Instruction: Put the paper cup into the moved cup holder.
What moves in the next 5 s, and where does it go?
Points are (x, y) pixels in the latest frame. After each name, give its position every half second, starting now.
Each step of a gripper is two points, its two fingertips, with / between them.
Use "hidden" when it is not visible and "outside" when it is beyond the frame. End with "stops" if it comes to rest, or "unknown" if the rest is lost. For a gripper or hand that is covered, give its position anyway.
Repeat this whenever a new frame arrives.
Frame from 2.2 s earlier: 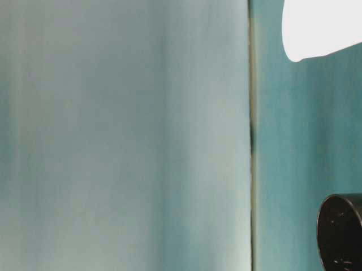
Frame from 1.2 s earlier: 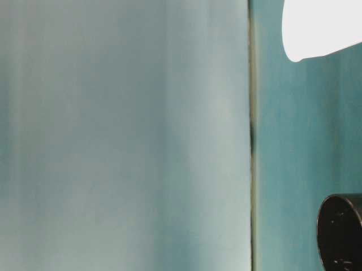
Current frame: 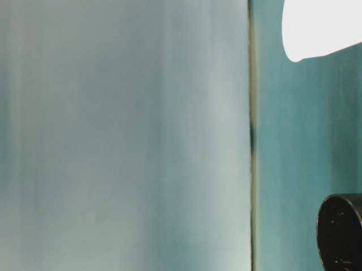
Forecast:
black metal cup holder with handle: (350, 235) (350, 235) (350, 235) (350, 235) (348, 233) (346, 229) (323, 203) (297, 152) (319, 126) (327, 124) (331, 120)
left gripper: outside outside outside outside outside outside outside (294, 199)/(300, 204) (317, 170)/(323, 174) (327, 167)/(333, 171) (326, 164)/(337, 168)

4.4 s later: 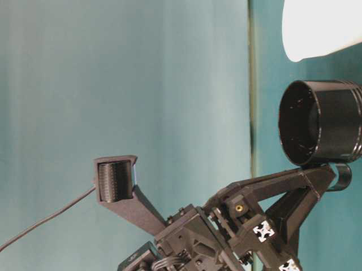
black metal cup holder with handle: (327, 124) (330, 121) (333, 117) (336, 114) stops
white paper cup: (324, 21) (324, 21) (324, 21) (324, 21) (324, 21) (324, 21) (324, 21) (324, 21) (324, 22) (321, 23) (257, 17)
left gripper: (327, 167)/(333, 172) (326, 164)/(336, 168) (325, 161)/(340, 165) (324, 161)/(350, 165) (316, 175)/(351, 181) (321, 201)/(356, 215) (321, 219)/(358, 239) (318, 222)/(355, 243) stops
right gripper: outside outside outside outside outside (219, 0)/(215, 0) (254, 3)/(249, 0) (300, 16)/(296, 5) (316, 22)/(313, 11) (315, 19)/(313, 16) (230, 15)/(228, 11)

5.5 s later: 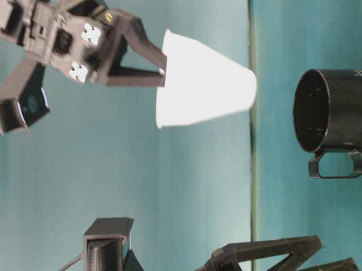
white paper cup: (201, 83) (258, 115) (290, 114) (302, 111) (308, 110) stops
left gripper: (320, 242)/(355, 264) (320, 244)/(355, 266) (321, 244)/(355, 267) (321, 244)/(355, 267) (321, 244)/(355, 267) (321, 244)/(355, 267) (319, 244)/(353, 267) (315, 243)/(348, 265) (310, 241)/(343, 264) (304, 242)/(335, 265) (294, 244)/(322, 268)
right gripper: (165, 78)/(166, 64) (232, 110)/(231, 103) (269, 111)/(268, 106) (287, 107)/(285, 104) (293, 107)/(288, 100) (290, 109)/(281, 96) (277, 99)/(268, 83) (247, 67)/(243, 54) (217, 36)/(218, 26) (198, 15)/(201, 7) (196, 13)/(200, 6)

